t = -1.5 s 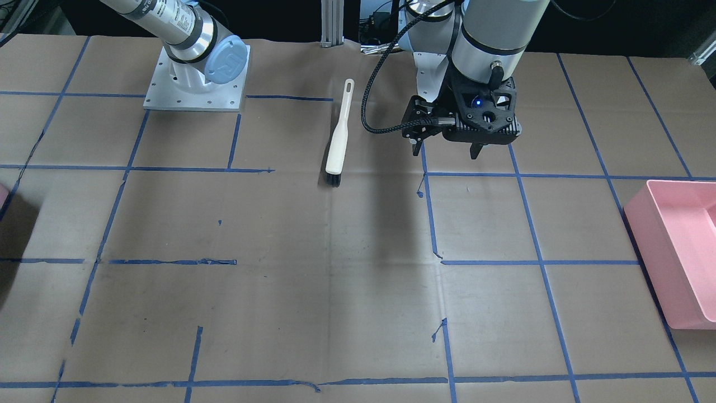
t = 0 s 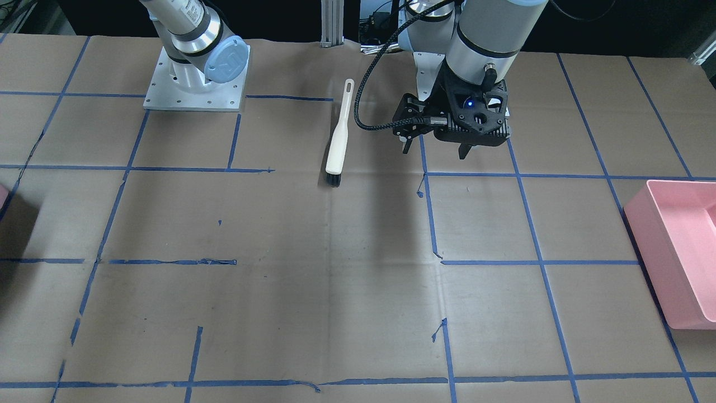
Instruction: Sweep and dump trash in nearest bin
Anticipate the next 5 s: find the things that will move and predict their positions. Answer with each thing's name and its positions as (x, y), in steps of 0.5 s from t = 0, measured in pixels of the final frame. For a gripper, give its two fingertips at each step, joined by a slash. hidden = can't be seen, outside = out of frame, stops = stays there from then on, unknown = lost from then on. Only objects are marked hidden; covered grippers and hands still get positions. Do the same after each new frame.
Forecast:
white dustpan: hidden hidden hidden (5, 240) (69, 265) (135, 291) (201, 310) (268, 312) (309, 324) (320, 332) (323, 329)
robot's left gripper: (458, 156)/(407, 151) (458, 156)/(406, 151) (458, 156)/(407, 150) (458, 155)/(406, 150) (457, 155)/(406, 150) (460, 152)/(408, 148) (471, 140)/(418, 136) (478, 129)/(425, 126) (483, 118)/(429, 115) (482, 114)/(428, 111) (479, 107)/(426, 104)
robot's right gripper: outside outside outside outside outside (121, 238)/(100, 244) (211, 245)/(193, 248) (273, 248)/(256, 250) (318, 268)/(302, 269) (330, 279)/(315, 279) (330, 273)/(315, 274)

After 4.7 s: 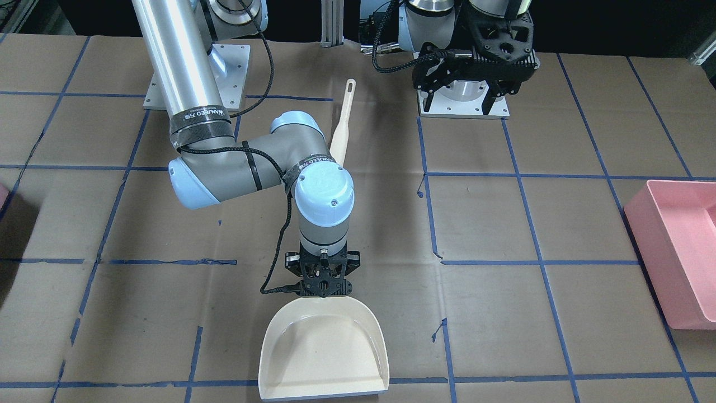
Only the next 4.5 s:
robot's left gripper: (481, 111)/(427, 109) (477, 107)/(425, 104) (474, 109)/(423, 105) (481, 109)/(430, 106) (490, 104)/(439, 100) (494, 103)/(442, 100) (516, 111)/(465, 108) (517, 115)/(465, 112) (514, 128)/(463, 125) (508, 129)/(458, 125)
robot's right gripper: (330, 279)/(315, 279) (330, 267)/(315, 267) (335, 264)/(320, 264) (340, 267)/(313, 267) (337, 263)/(292, 263) (268, 217)/(216, 219) (202, 160)/(147, 165) (172, 127)/(116, 131) (194, 124)/(139, 127) (193, 127)/(137, 131)

